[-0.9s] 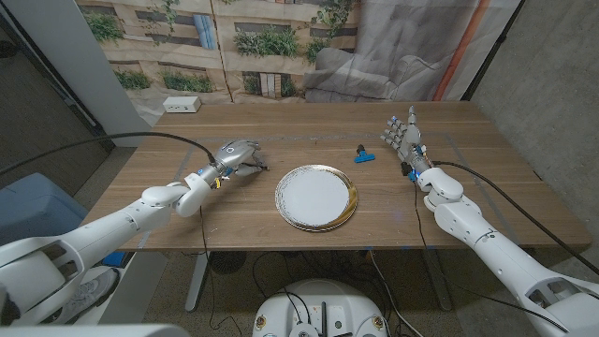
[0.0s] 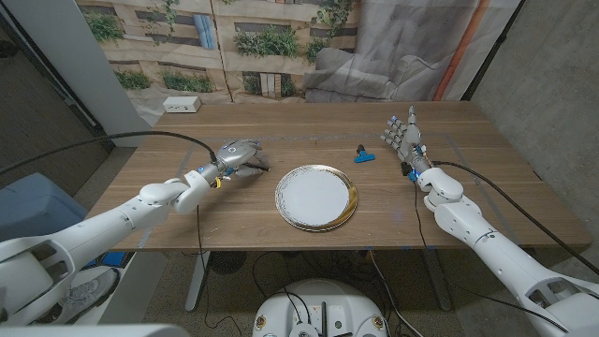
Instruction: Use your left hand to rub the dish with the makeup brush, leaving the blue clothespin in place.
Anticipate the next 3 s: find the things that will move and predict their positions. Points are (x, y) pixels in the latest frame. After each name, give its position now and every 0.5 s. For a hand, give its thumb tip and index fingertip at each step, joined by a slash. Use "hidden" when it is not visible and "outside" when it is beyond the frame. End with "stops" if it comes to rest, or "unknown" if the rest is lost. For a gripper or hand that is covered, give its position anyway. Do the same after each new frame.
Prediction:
left robot hand: (261, 171)/(267, 166) (260, 174)/(268, 162) (261, 175)/(269, 156) (268, 168)/(270, 147) (268, 157)/(267, 138) (268, 147)/(264, 129) (268, 139)/(261, 122)

